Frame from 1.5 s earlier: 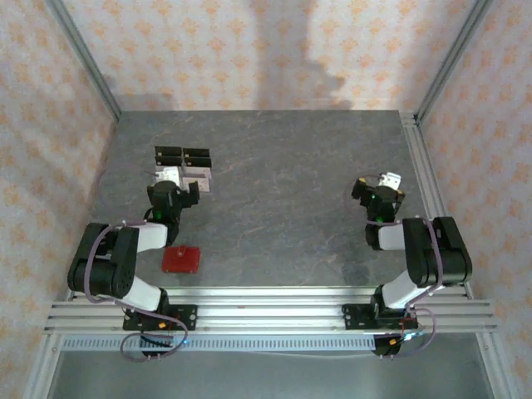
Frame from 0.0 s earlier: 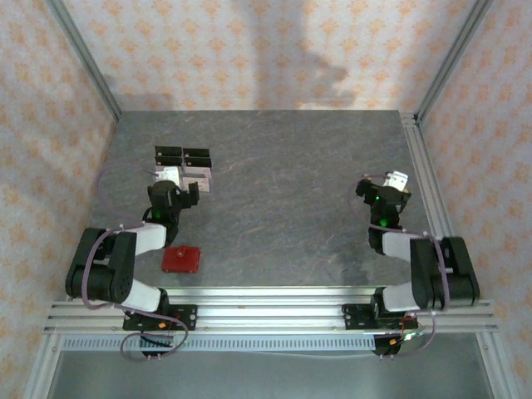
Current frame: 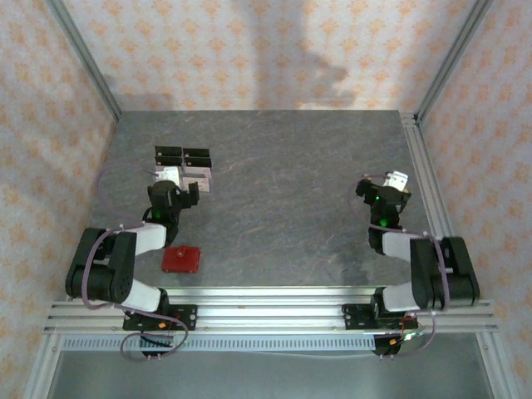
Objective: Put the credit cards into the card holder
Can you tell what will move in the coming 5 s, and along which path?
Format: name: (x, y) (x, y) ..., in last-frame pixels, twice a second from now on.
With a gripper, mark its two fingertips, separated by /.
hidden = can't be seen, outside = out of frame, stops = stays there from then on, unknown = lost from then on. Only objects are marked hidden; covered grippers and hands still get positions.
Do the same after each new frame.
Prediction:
clear acrylic card stand: (183, 170) (183, 170) (183, 170) (183, 170) (191, 171) (207, 173) (225, 176) (234, 177) (240, 176) (258, 172) (275, 169)
pale pink credit card: (196, 185) (196, 185) (196, 185) (196, 185) (204, 186) (220, 188) (238, 191) (248, 191) (255, 189) (273, 184) (289, 182)
robot's left gripper: (162, 185)/(190, 183) (140, 161)/(171, 151) (130, 155)/(154, 140) (139, 153)/(159, 137) (160, 154)/(179, 140) (174, 157)/(195, 143) (195, 161)/(216, 149) (205, 164)/(227, 153) (209, 164)/(231, 152) (224, 163)/(247, 153) (249, 156)/(271, 147)
robot's right gripper: (369, 178)/(397, 187) (365, 151)/(388, 167) (310, 181)/(332, 191) (294, 183)/(317, 191) (294, 182)/(317, 191) (294, 181)/(316, 189) (267, 180)/(285, 183) (262, 185)/(278, 186) (268, 180)/(275, 181) (285, 173)/(292, 175) (307, 172)/(314, 174)

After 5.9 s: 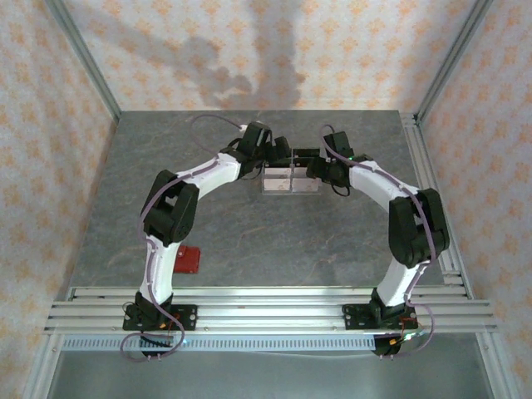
red card holder wallet: (181, 259) (181, 259) (181, 259) (181, 259) (181, 259) (181, 259) (181, 259) (181, 259) (185, 249) (239, 219) (257, 216)
robot's left gripper: (259, 155)/(283, 146) (240, 147)/(264, 134) (176, 187)/(199, 164) (170, 251)/(184, 225) (176, 267)/(185, 245) (184, 267)/(191, 248) (184, 274)/(191, 251) (183, 275)/(187, 261) (189, 253)/(189, 252) (234, 221)/(234, 221) (270, 216)/(270, 216)
robot's right gripper: (313, 171)/(330, 176) (313, 173)/(331, 178) (309, 179)/(328, 187) (285, 187)/(302, 194) (282, 187)/(298, 193) (280, 183)/(296, 190) (278, 182)/(295, 189) (277, 181)/(294, 188) (278, 183)/(295, 189) (293, 187)/(310, 193) (292, 210)/(309, 214)

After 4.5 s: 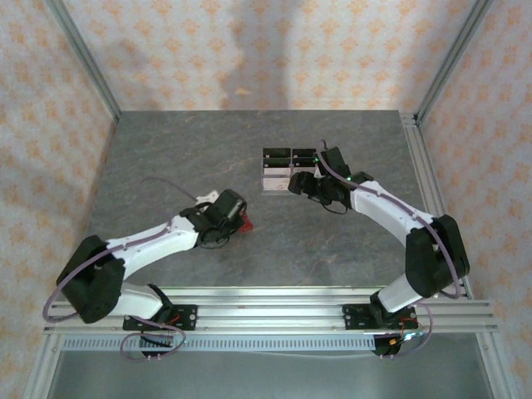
red card holder wallet: (239, 219) (257, 216) (276, 213) (286, 212) (286, 213) (287, 219) (285, 219) (283, 216) stops
robot's left gripper: (233, 222)/(233, 222) (270, 216)/(270, 216) (278, 214)/(278, 214) (279, 215)/(279, 215) (280, 216)/(280, 216) (269, 218)/(280, 216) (254, 220)/(274, 216) (257, 214)/(278, 210) (261, 212)/(282, 208) (264, 210)/(285, 206) (264, 209)/(285, 204)
robot's right gripper: (292, 187)/(310, 193) (293, 209)/(309, 214) (288, 208)/(303, 211) (290, 209)/(300, 211) (299, 212)/(299, 212) (306, 214)/(306, 214) (300, 213)/(300, 213) (294, 205)/(294, 205) stops

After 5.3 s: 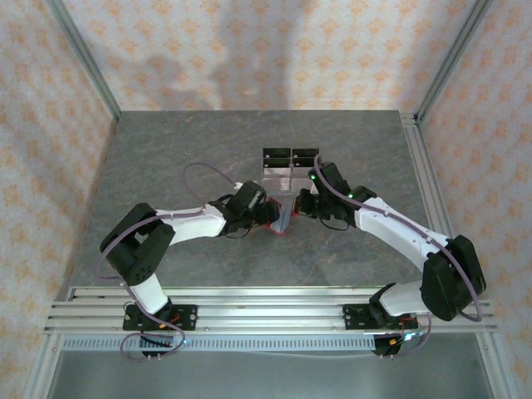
red card holder wallet: (281, 216) (286, 220) (287, 221) (285, 222) (284, 223) (284, 223) (284, 224) (282, 226) stops
robot's left gripper: (256, 216)/(275, 211) (249, 219)/(271, 214) (250, 217)/(271, 212) (254, 219)/(265, 217) (244, 224)/(260, 219) (255, 205)/(277, 202) (249, 219)/(270, 219) (243, 223)/(265, 223) (237, 224)/(263, 223) (218, 198)/(247, 190) (212, 198)/(240, 189)
robot's right gripper: (297, 207)/(297, 207) (312, 225)/(312, 225) (311, 226)/(311, 226) (312, 225)/(313, 225) (306, 221)/(317, 224) (298, 210)/(301, 212) (297, 221)/(299, 221) (295, 231)/(296, 232) (281, 200)/(293, 203) (290, 174)/(305, 170) (296, 181)/(309, 174)

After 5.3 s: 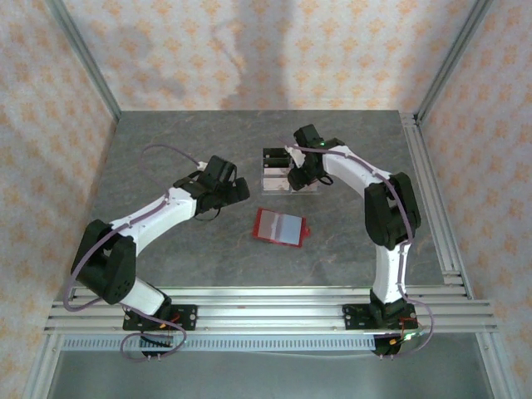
pale pink credit card: (305, 185) (304, 185) (302, 187) (295, 195) stops
robot's right gripper: (296, 184)/(308, 176) (296, 184)/(308, 176) (298, 185)/(306, 179) (292, 199)/(298, 194) (292, 201)/(297, 198) (293, 199)/(297, 196) (295, 198)/(297, 195) (294, 198)/(298, 194) (294, 197)/(298, 193) (295, 196)/(297, 194) (294, 189)/(294, 189)

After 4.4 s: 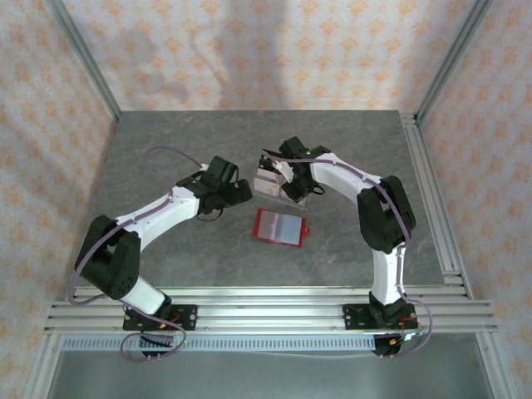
pale pink credit card: (293, 196) (294, 193) (296, 200) (299, 206) (297, 213) (290, 217) (284, 220) (284, 223) (281, 226) (279, 226) (277, 226)
robot's left gripper: (217, 202)/(244, 192) (218, 203)/(245, 193) (219, 201)/(247, 193) (234, 211)/(263, 212) (236, 211)/(264, 218) (231, 214)/(258, 222) (229, 218)/(257, 224) (227, 220)/(255, 226) stops
robot's right gripper: (295, 196)/(298, 194) (295, 192)/(295, 192) (289, 182)/(289, 182) (302, 195)/(302, 195) (302, 218)/(302, 218) (294, 218)/(294, 218) (289, 222)/(289, 222) (289, 226)/(289, 226) (287, 227)/(287, 227) (282, 228)/(282, 228) (282, 228)/(282, 228)

